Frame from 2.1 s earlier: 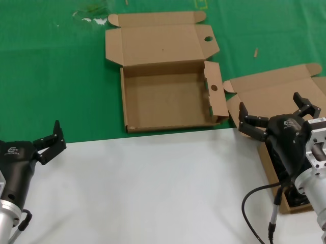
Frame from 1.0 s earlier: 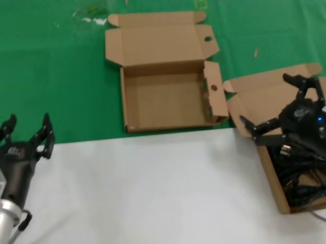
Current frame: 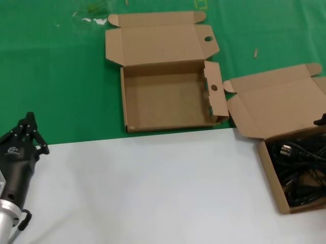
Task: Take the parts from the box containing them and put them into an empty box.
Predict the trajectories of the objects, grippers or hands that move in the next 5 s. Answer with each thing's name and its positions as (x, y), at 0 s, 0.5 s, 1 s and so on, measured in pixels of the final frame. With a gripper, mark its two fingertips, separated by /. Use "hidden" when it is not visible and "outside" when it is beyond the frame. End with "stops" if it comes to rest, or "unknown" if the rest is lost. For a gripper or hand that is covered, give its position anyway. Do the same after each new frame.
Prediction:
bundled black power cord: (304, 154) (304, 154) (304, 154) (301, 151) (295, 147) (241, 101) (188, 87) (171, 101) (170, 105) stops
robot's right gripper: (319, 180)/(317, 127) (320, 180)/(316, 132) (313, 174)/(311, 141) (310, 166)/(309, 151) (305, 155)/(305, 149) (243, 102)/(243, 96) (182, 88)/(181, 83) (167, 104)/(166, 98) (171, 102)/(168, 86) (187, 96)/(193, 57) (187, 101)/(201, 52)

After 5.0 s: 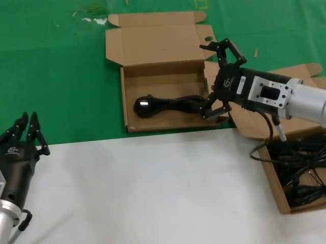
robot's left gripper: (26, 113)/(32, 113) (18, 115)/(39, 114) (8, 117)/(48, 117) outside/(54, 120) outside/(55, 121) stops
robot's right gripper: (187, 101)/(201, 52) (186, 101)/(212, 52) (192, 98)/(228, 58) (206, 99)/(251, 69) (229, 103)/(279, 86) (242, 107)/(294, 97) stops

